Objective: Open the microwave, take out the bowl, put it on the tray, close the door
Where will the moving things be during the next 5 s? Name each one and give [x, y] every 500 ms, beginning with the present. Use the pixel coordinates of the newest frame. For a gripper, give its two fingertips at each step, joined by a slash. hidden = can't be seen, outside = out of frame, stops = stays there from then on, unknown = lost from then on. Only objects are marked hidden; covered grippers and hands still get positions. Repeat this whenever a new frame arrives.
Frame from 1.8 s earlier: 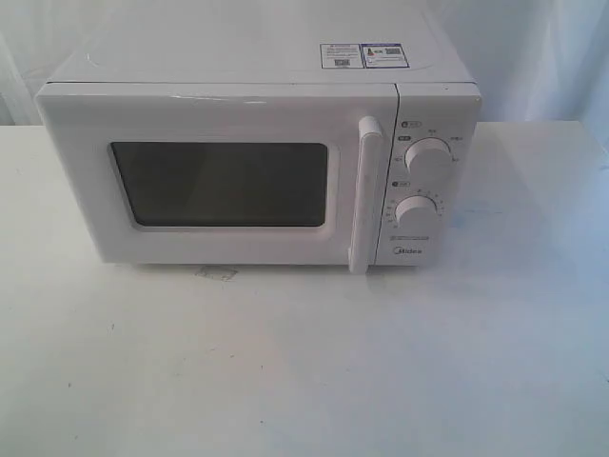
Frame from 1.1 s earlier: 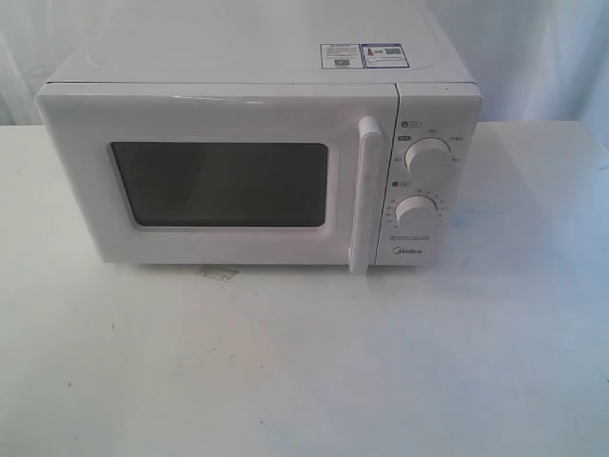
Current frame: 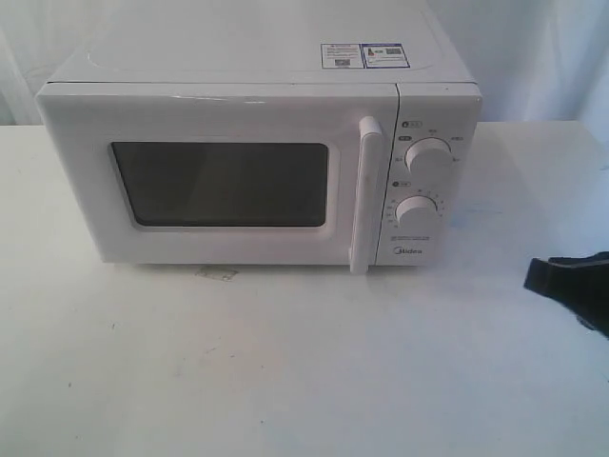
robot's right gripper: [552, 273]/[552, 273] [442, 268]/[442, 268] [445, 290]/[445, 290] [412, 337]/[412, 337] [383, 274]/[383, 274] [366, 240]/[374, 229] [345, 210]/[378, 176] [334, 221]/[363, 189] [326, 228]/[350, 198] [338, 213]/[339, 212] [332, 206]/[332, 206]

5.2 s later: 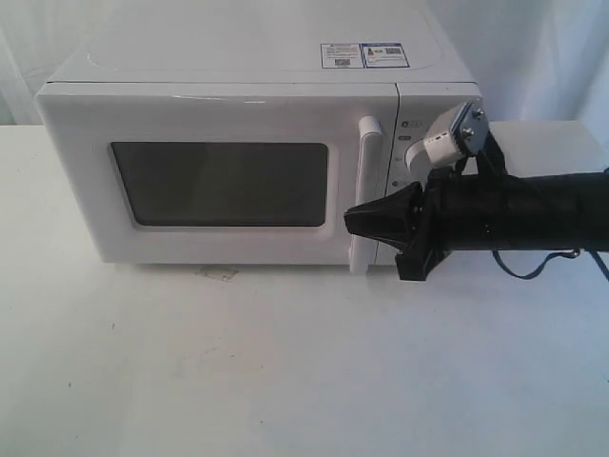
robot's right gripper: [349, 222]/[350, 220] [348, 237]/[377, 195] [344, 242]/[369, 193] [356, 234]/[386, 189] [337, 217]/[368, 179] [326, 207]/[352, 180] [327, 201]/[350, 177] [323, 203]/[343, 187] [327, 207]/[339, 197] stops

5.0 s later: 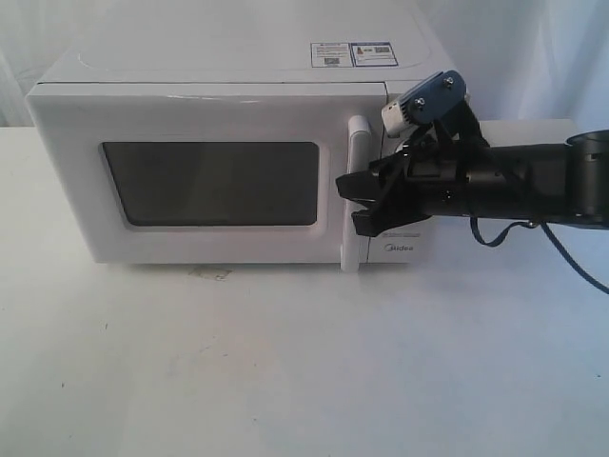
white microwave door: [216, 177] [217, 178] [215, 185] [212, 196] [209, 208] [198, 230] [193, 240] [188, 245] [181, 251] [146, 278] [123, 285]
robot's right gripper: [324, 210]/[336, 201] [327, 214]/[339, 204] [332, 216]/[344, 206] [290, 267]/[297, 258] [276, 291]/[306, 248] [283, 351]/[307, 268] [389, 242]/[415, 217] [369, 227]/[369, 227] [300, 256]/[300, 256] [272, 272]/[272, 272] [215, 342]/[215, 342]

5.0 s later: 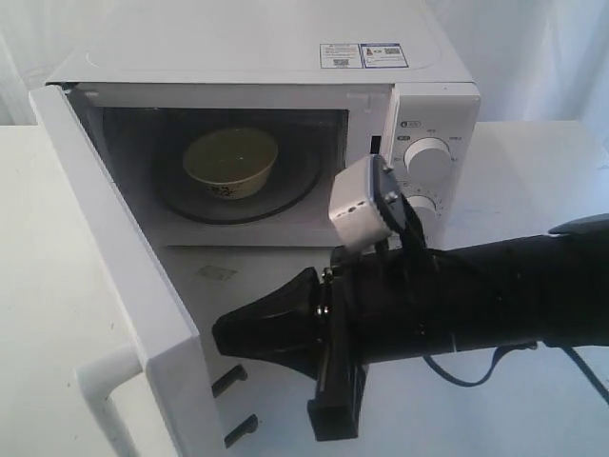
white microwave door: [123, 285] [86, 288] [68, 288] [69, 288] [75, 288] stops
cream bowl: [230, 163] [230, 163] [230, 163] [230, 163] [230, 163] [230, 163] [230, 163] [230, 163] [230, 163] [233, 156] [240, 153]
robot's right gripper: [215, 342]/[215, 342] [134, 401]/[134, 401] [150, 385]/[151, 385] [215, 319]/[215, 319] [234, 265]/[247, 214] [237, 238]/[235, 196] [224, 210]/[223, 171] [231, 205]/[233, 165] [233, 203]/[237, 165] [234, 200]/[237, 176] [231, 200]/[232, 196]

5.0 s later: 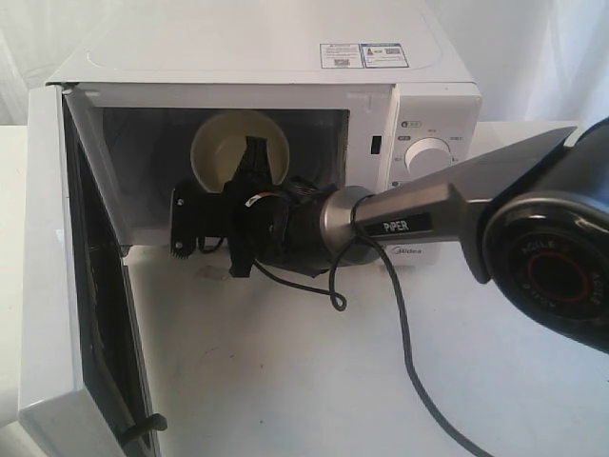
cream bowl: [240, 153] [242, 158] [299, 163] [356, 169] [408, 191] [435, 270] [442, 296] [426, 285] [406, 288] [412, 275] [430, 271]
robot's right gripper: [231, 200]/[232, 196] [230, 207]/[231, 203] [243, 242]/[244, 238] [286, 260]/[288, 255] [358, 245]/[361, 241] [396, 327]/[399, 323] [421, 343]/[423, 338] [375, 332]/[378, 328] [332, 346]/[336, 343] [358, 312]/[361, 309] [379, 312]/[382, 307]

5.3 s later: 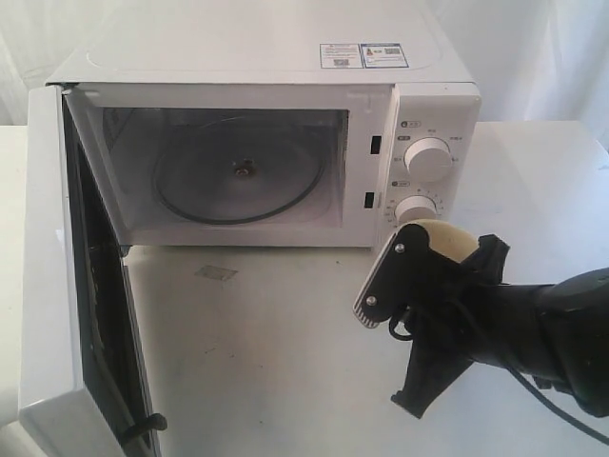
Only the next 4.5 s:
cream bowl: [439, 274] [441, 298] [438, 300] [440, 293] [439, 293] [436, 302] stops
robot's right gripper: [404, 319]/[406, 315] [408, 343]/[410, 339] [408, 344]/[409, 340] [406, 332]/[407, 328] [411, 335]/[414, 330] [403, 353]/[419, 321] [389, 307]/[417, 269] [365, 273]/[400, 251] [398, 335]/[398, 335] [408, 391]/[408, 390]

